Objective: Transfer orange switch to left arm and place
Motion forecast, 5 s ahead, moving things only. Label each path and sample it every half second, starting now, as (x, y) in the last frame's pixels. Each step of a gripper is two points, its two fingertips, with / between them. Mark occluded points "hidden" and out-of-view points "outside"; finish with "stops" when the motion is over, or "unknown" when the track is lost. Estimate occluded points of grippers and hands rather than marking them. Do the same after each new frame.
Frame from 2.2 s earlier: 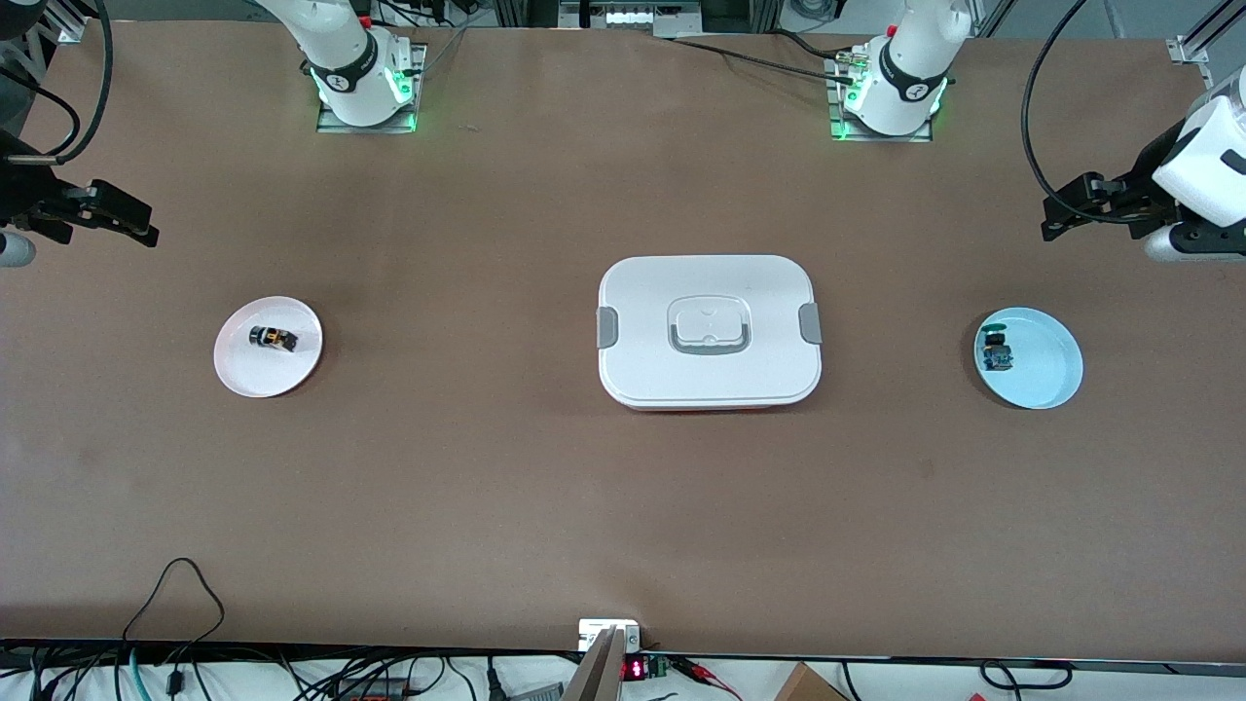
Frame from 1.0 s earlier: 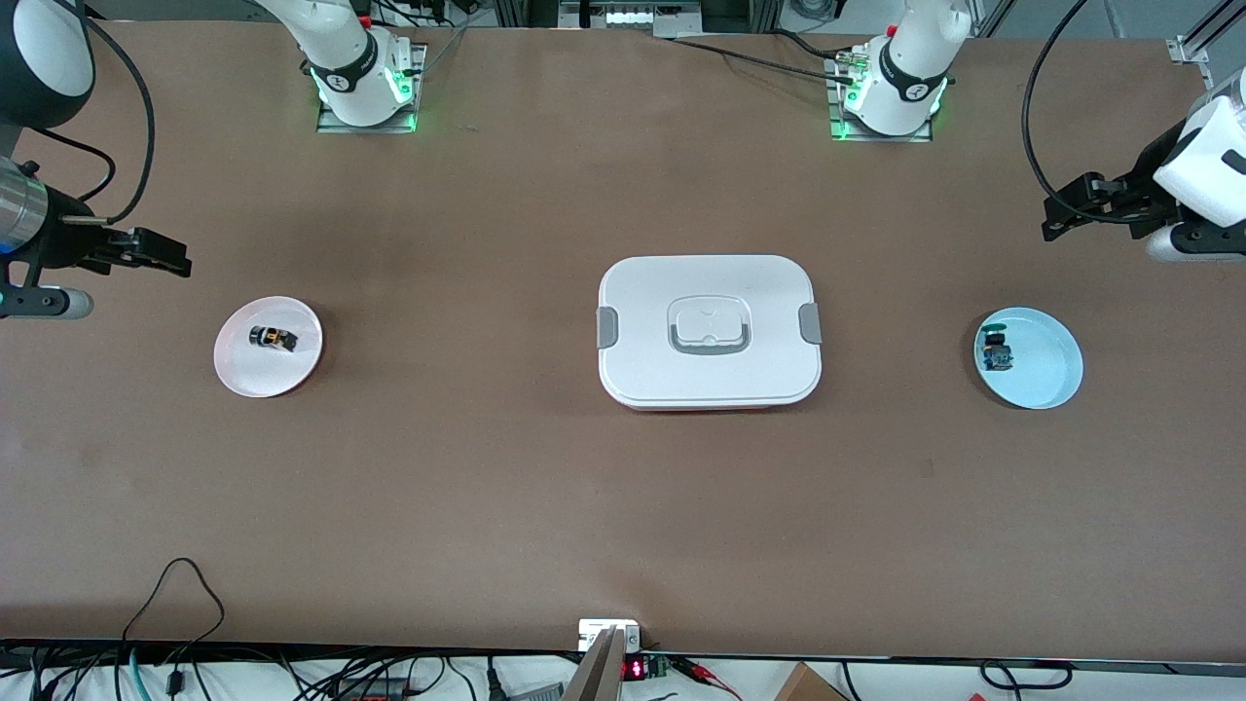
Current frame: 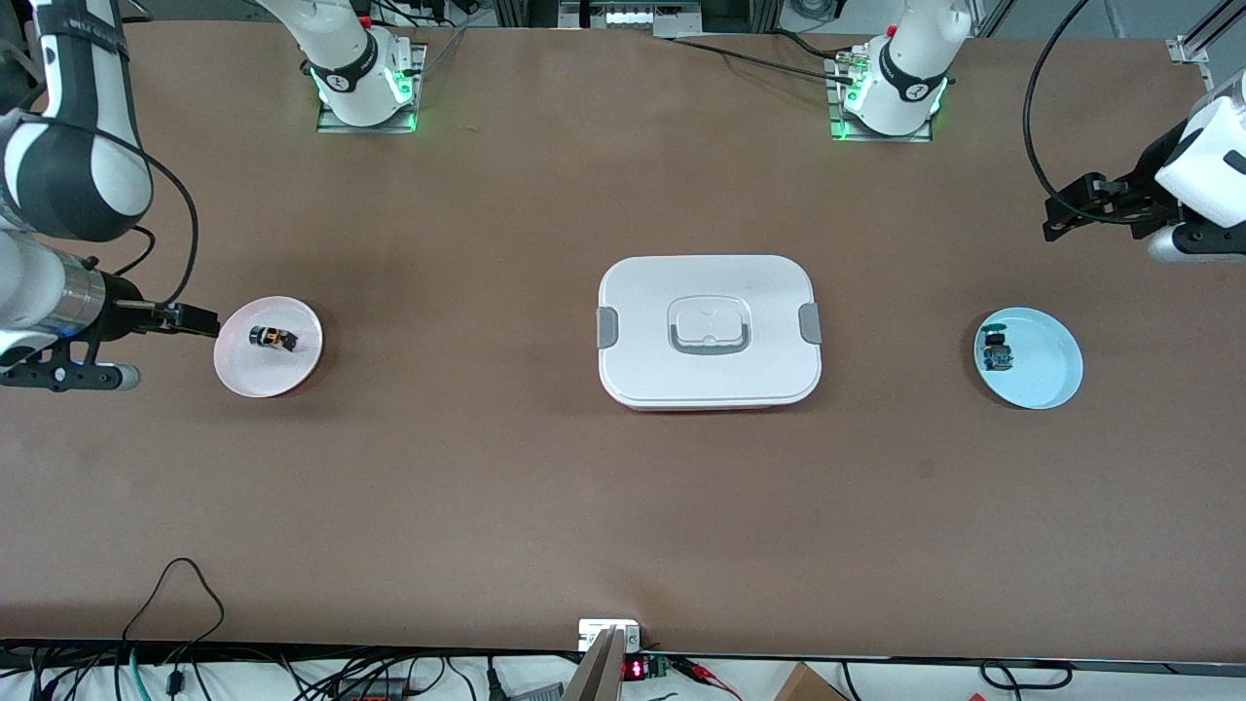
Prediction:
robot's right gripper: (148, 327)/(213, 330) (190, 340)/(246, 345) (214, 341)/(267, 346) (228, 336)/(280, 341) (232, 329)/(282, 335) (239, 334)/(288, 340) (246, 334)/(294, 340) (250, 334)/(297, 340) (259, 335)/(294, 339) (258, 327)/(293, 331) (238, 333)/(277, 336)

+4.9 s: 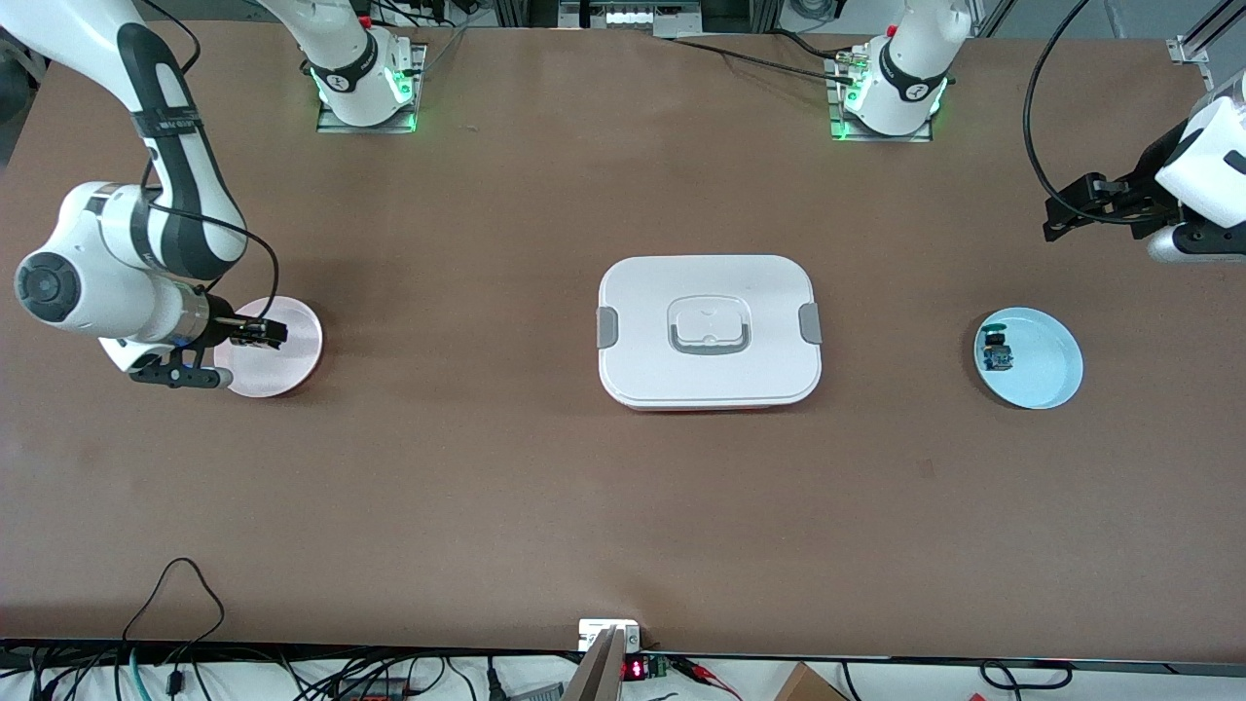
orange and black switch: (263, 337) (250, 341) (247, 336) (296, 320) (350, 283) (484, 255) (563, 243) (642, 231) (682, 221) (694, 213) (698, 217)
robot's left gripper: (1049, 234)/(1129, 233) (1049, 234)/(1129, 233) (1055, 230)/(1136, 228) (1059, 219)/(1143, 218) (1047, 212)/(1131, 212) (1024, 173)/(1071, 185) (970, 199)/(975, 217) (813, 213)/(826, 223) (752, 201)/(764, 214) (721, 193)/(733, 204) (692, 185)/(707, 194)
robot's right gripper: (242, 332)/(280, 335) (227, 345)/(271, 343) (220, 349)/(270, 334) (270, 338)/(319, 315) (345, 305)/(384, 264) (478, 289)/(501, 234) (579, 263)/(592, 199) (662, 268)/(667, 204) (694, 260)/(700, 195) (710, 245)/(714, 180) (715, 251)/(720, 188)

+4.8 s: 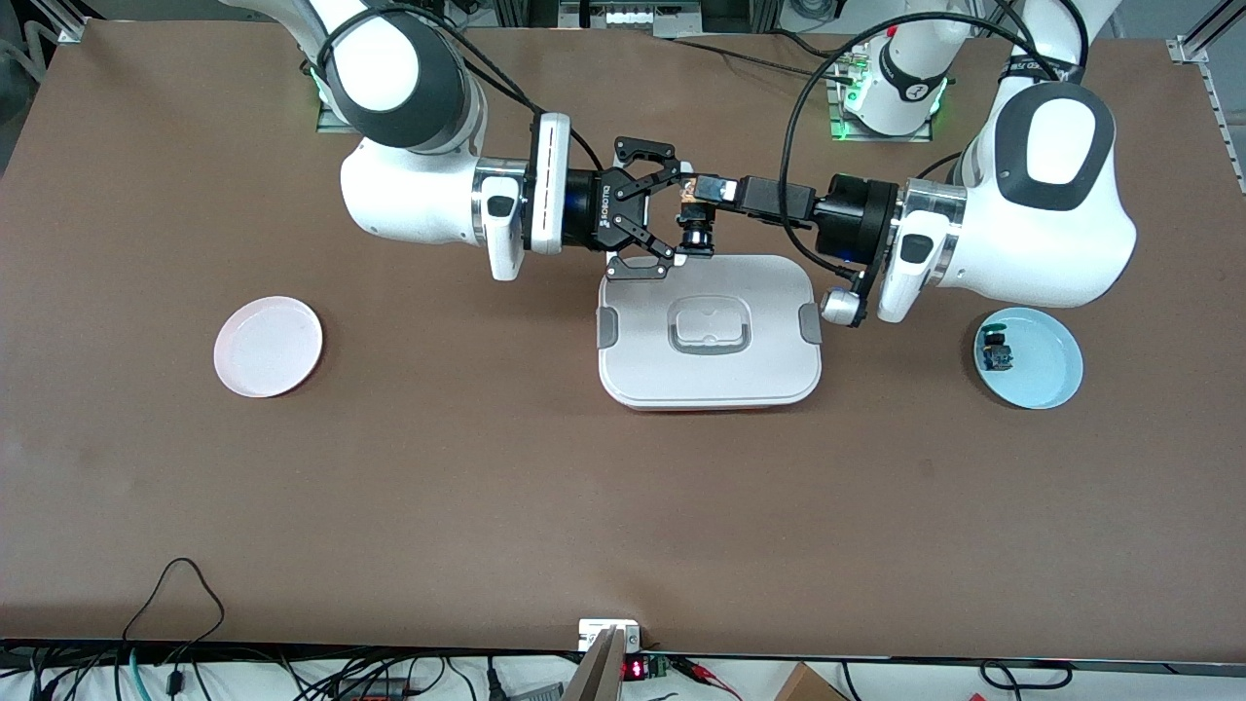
orange and black switch: (697, 216) (699, 218) (699, 220) (698, 225) (699, 229) (718, 233) (779, 237) (882, 251) (964, 288) (1045, 324) (1047, 337)
robot's left gripper: (698, 186)/(713, 197) (689, 189)/(702, 195) (688, 192)/(695, 197) (688, 193)/(696, 197) (696, 197)/(701, 200) (705, 200)/(710, 203) (768, 209)/(773, 212) (879, 221)/(891, 224) (1011, 256)/(1030, 259) (1047, 307)/(1068, 311) (1039, 322)/(1059, 326)
robot's right gripper: (713, 249)/(717, 186) (715, 253)/(721, 190) (715, 255)/(721, 191) (715, 255)/(721, 190) (709, 262)/(717, 177) (707, 264)/(716, 179) (671, 275)/(684, 189) (552, 305)/(570, 224) (410, 300)/(411, 223) (346, 291)/(347, 221) (313, 286)/(323, 228)

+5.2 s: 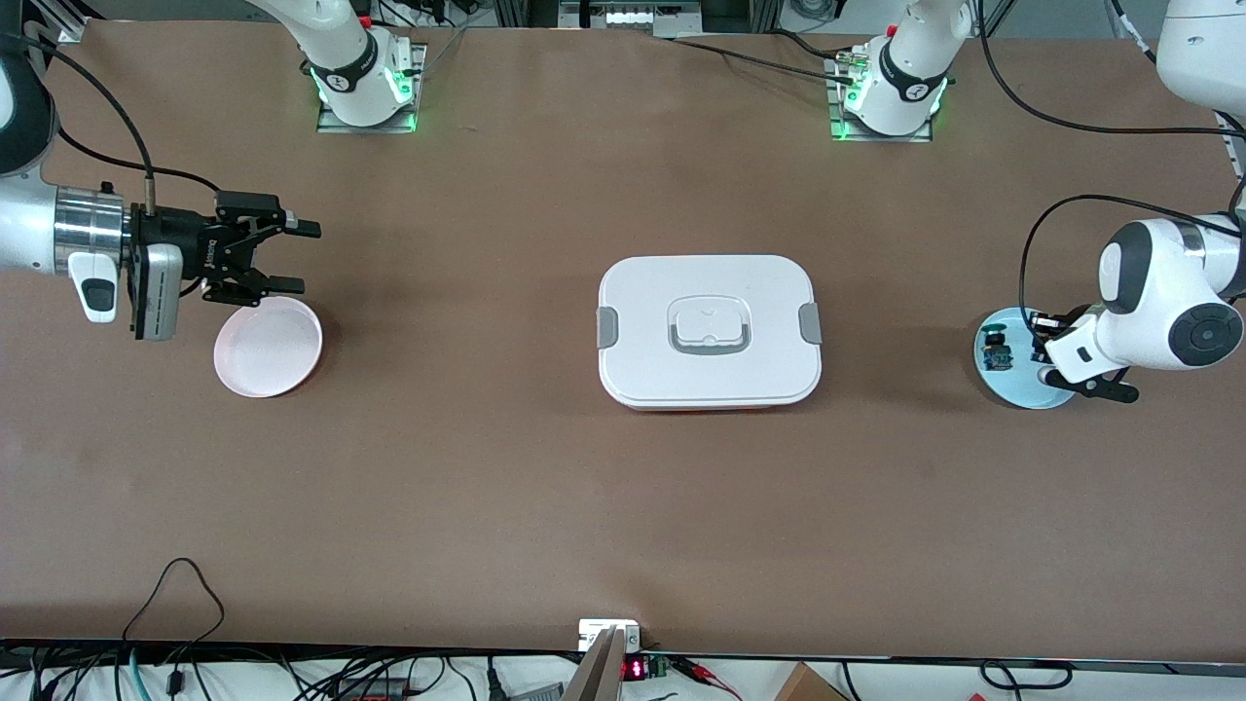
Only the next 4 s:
robot's left gripper: (1038, 325)/(1057, 329) (1034, 335)/(1052, 339) (1031, 340)/(1074, 352) (1069, 339)/(1137, 359) (1093, 295)/(1168, 317) (1117, 178)/(1207, 192) (1076, 198)/(1157, 207) (1054, 207)/(1131, 214) (1057, 210)/(1134, 217)
robot's right gripper: (304, 284)/(319, 233) (259, 292)/(298, 255) (250, 274)/(308, 256) (135, 286)/(207, 280) (121, 285)/(194, 289) (130, 281)/(200, 284) (128, 267)/(198, 269) (108, 267)/(182, 269) (101, 255)/(176, 257)

